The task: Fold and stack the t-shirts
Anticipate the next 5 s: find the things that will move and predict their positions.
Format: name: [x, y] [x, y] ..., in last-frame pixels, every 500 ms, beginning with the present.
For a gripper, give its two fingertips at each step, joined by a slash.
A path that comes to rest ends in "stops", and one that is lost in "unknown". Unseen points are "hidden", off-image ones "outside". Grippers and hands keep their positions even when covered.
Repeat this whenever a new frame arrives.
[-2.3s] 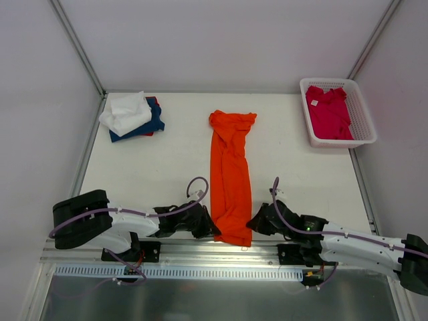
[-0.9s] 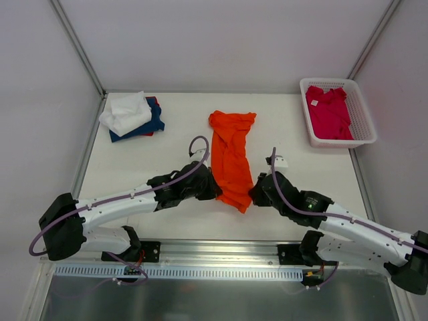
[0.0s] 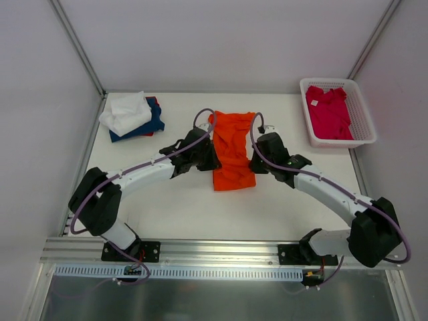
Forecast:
robot's left gripper: [220, 165]/[220, 165] [219, 154]/[220, 154] [218, 154]/[219, 154] [209, 156]/[225, 153] [204, 160]/[222, 156] [197, 179]/[216, 175] [200, 186]/[219, 182] stops
robot's right gripper: [251, 165]/[251, 165] [248, 154]/[248, 154] [246, 152]/[246, 152] [242, 153]/[249, 153] [241, 144]/[247, 144] [242, 135]/[249, 136] [238, 159]/[245, 160] [239, 165]/[246, 165] [236, 161]/[243, 161] [239, 160]/[239, 160] [244, 143]/[244, 143]

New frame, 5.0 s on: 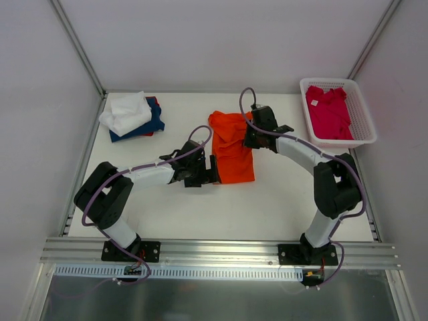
robot's left gripper: [201, 185]/[221, 182] [203, 185]/[222, 182] [206, 185]/[225, 183] [207, 187]/[226, 184] [207, 186]/[226, 184] [207, 186]/[226, 184] [208, 186]/[227, 183] [208, 186]/[227, 183] [207, 185]/[226, 182] [203, 181]/[222, 177] [207, 175]/[226, 172]
robot's right gripper: [244, 144]/[244, 144] [240, 136]/[241, 136] [239, 131]/[245, 132] [244, 122]/[250, 123] [237, 150]/[241, 150] [233, 154]/[237, 154] [229, 141]/[232, 141] [238, 123]/[241, 124] [252, 130]/[257, 132] [256, 147]/[265, 151] [252, 166]/[262, 170]

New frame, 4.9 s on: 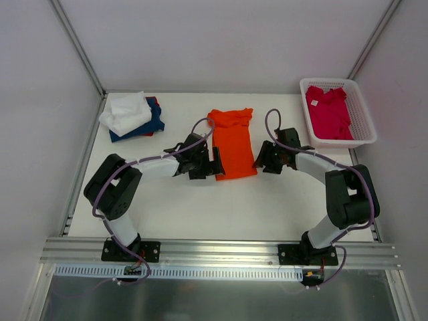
orange t-shirt: [233, 144] [233, 144] [231, 145] [229, 155] [229, 163] [229, 159] [227, 153] [229, 147] [230, 135] [229, 129] [232, 129]
robot's left gripper: [206, 177]/[224, 173] [214, 172]/[231, 168] [218, 177]/[220, 177] [217, 188]/[218, 188] [217, 195]/[217, 195] [219, 179]/[219, 179] [212, 161]/[212, 161] [215, 140]/[216, 140] [216, 121]/[217, 120] [205, 119]/[221, 112] [201, 132]/[218, 125]
robot's right gripper: [253, 166]/[263, 170] [248, 166]/[257, 170] [248, 169]/[249, 169] [246, 182]/[246, 182] [250, 183]/[250, 183] [248, 172]/[248, 172] [245, 154]/[245, 154] [248, 135]/[248, 135] [251, 119]/[251, 119] [251, 123]/[256, 124] [256, 127]/[261, 128]

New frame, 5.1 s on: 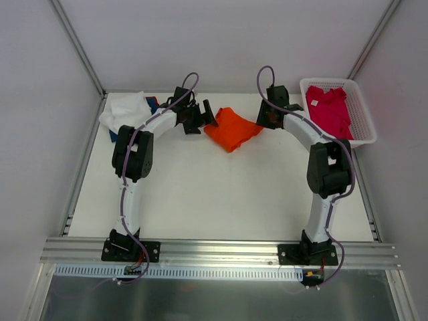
orange t-shirt: [232, 129] [232, 129] [232, 129] [232, 129] [235, 132] [235, 132] [224, 116] [196, 104] [167, 87] [149, 81] [139, 91]
robot's left gripper: [201, 132]/[217, 125] [198, 120]/[211, 111] [203, 120]/[214, 111] [213, 128]/[222, 119] [224, 135]/[225, 134] [224, 135]/[224, 134] [219, 109]/[219, 109] [190, 96]/[191, 96] [163, 77]/[164, 77] [140, 72]/[140, 72] [133, 85]/[134, 84]
robot's right gripper: [258, 124]/[263, 125] [262, 116]/[267, 117] [263, 120]/[268, 121] [263, 120]/[268, 121] [264, 121]/[269, 122] [267, 123]/[272, 124] [268, 128]/[274, 129] [268, 133]/[273, 134] [266, 136]/[271, 137] stops

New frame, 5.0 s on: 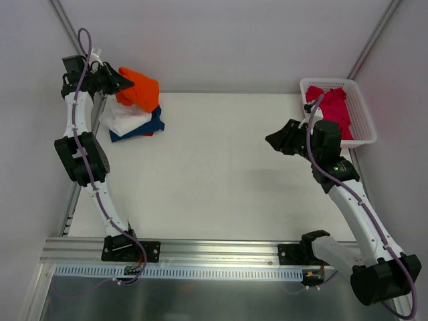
orange t-shirt: [139, 90] [135, 100] [131, 109] [131, 109] [131, 110] [131, 110] [131, 110] [131, 110] [134, 112] stops
robot's left gripper: [133, 83]/[133, 82] [134, 111]/[135, 111] [118, 114]/[119, 113] [111, 124]/[122, 112] [109, 127]/[122, 112] [101, 116]/[115, 100] [139, 91]/[139, 90] [148, 87]/[148, 87] [149, 105]/[149, 104] [149, 106]/[148, 105] [153, 94]/[153, 93]
robot's right gripper: [267, 137]/[272, 138] [267, 137]/[272, 137] [268, 137]/[273, 137] [268, 138]/[273, 139] [268, 142]/[273, 142] [267, 144]/[272, 145] stops

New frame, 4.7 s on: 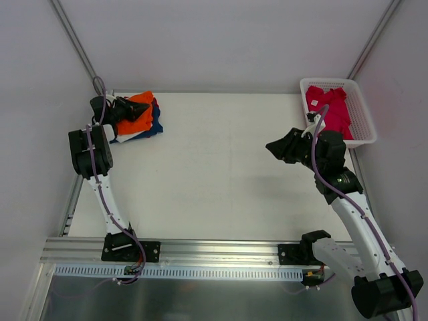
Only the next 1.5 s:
robot's left gripper: [148, 104]/[148, 104] [165, 83]/[165, 82] [200, 110]/[200, 110] [205, 125]/[221, 127]
robot's right gripper: [267, 145]/[272, 145] [267, 146]/[271, 147] [267, 149]/[272, 150] [271, 151]/[277, 152]

